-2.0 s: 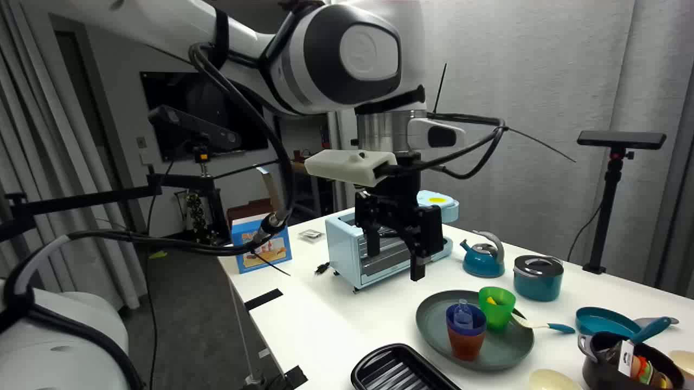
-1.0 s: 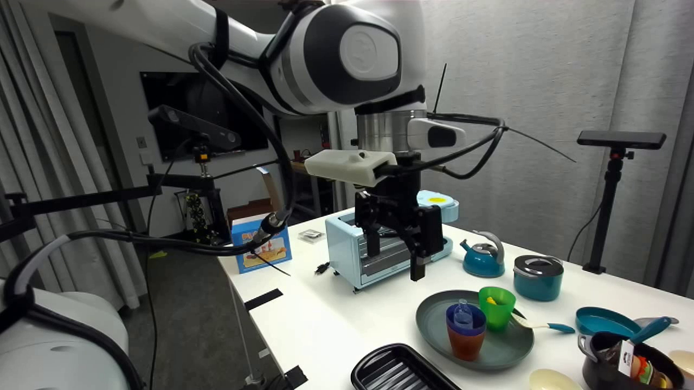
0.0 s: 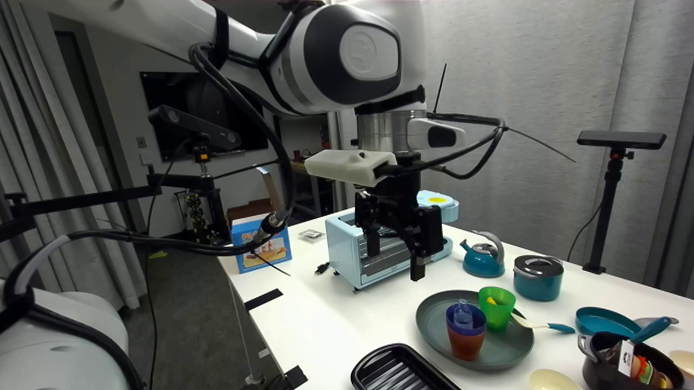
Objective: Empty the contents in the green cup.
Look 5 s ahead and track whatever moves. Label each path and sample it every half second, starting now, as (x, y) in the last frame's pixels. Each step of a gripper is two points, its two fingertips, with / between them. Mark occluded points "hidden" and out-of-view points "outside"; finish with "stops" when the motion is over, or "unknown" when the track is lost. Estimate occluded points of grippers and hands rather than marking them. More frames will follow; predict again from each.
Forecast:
gripper: (418, 277)/(377, 257) (423, 284)/(381, 264) (480, 301)/(431, 280) (505, 282)/(456, 266) (507, 277)/(459, 263) (512, 291)/(464, 276) (524, 293)/(477, 279) (529, 296)/(486, 281) (529, 297)/(489, 283) stops

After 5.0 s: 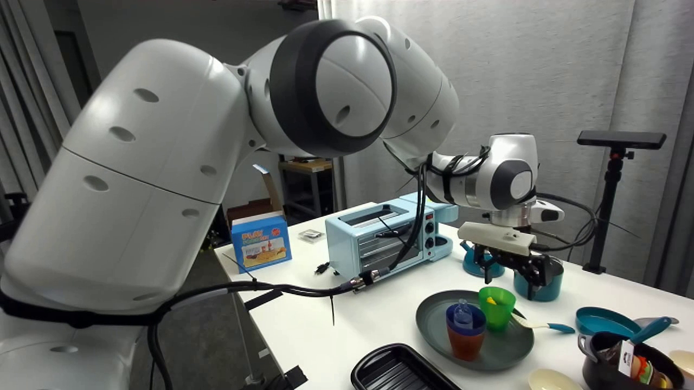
green plastic cup: (497, 308) (497, 308) (497, 308) (497, 305) (492, 303) (485, 302) stops
gripper: (531, 299)/(491, 284) (531, 298)/(491, 284) (528, 296)/(488, 283) (524, 315)/(483, 300) (509, 312)/(470, 298) (508, 304)/(470, 291) (509, 301)/(470, 289) (492, 298)/(455, 287) (486, 300)/(450, 290) (503, 300)/(464, 298) (501, 295)/(464, 295)

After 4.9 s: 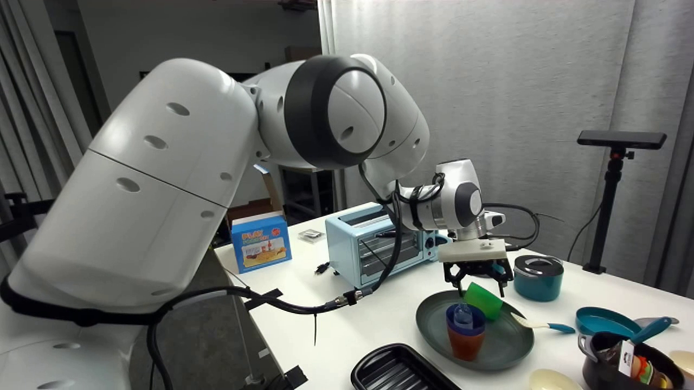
green plastic cup: (483, 301) (482, 301) (480, 300) (497, 288) (514, 267) (523, 252) (510, 253) (534, 254) (555, 255) (572, 255) (557, 256)
yellow toy fries: hidden hidden (466, 291) (485, 283) (501, 266) (509, 257) (479, 272) (449, 307) (439, 320) stops
gripper: (501, 295)/(464, 295) (501, 294)/(469, 296) (497, 297)/(486, 298) (511, 286)/(509, 287) (525, 257)/(523, 258) (529, 236)/(528, 237) (510, 237)/(510, 239) (528, 235)/(527, 237) (567, 243)/(566, 245) (584, 242)/(583, 243) (581, 251)/(579, 252)

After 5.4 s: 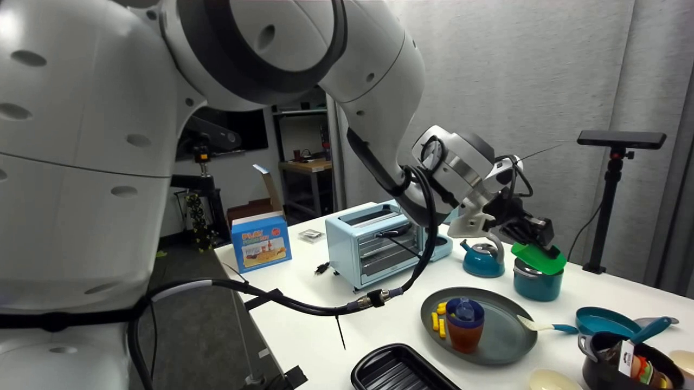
green plastic cup: (539, 257) (488, 254) (441, 253) (410, 259) (402, 281) (392, 294) (393, 304) (395, 312) stops
gripper: (557, 255)/(555, 255) (510, 248)/(509, 248) (445, 262)/(444, 261) (423, 266)/(422, 265) (416, 291)/(415, 291) (402, 306)/(401, 305) (407, 315)/(406, 314) (411, 319)/(409, 318) (419, 324)/(400, 315) (430, 317)/(398, 302) (438, 292)/(406, 279)

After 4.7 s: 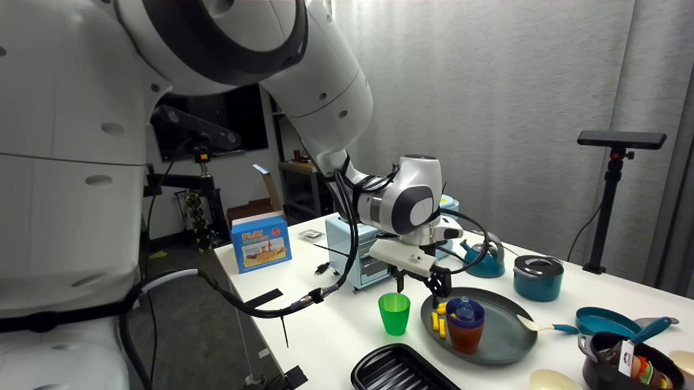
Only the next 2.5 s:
gripper: (434, 306)/(402, 292) (449, 281)/(416, 270) (474, 266)/(439, 256) stops

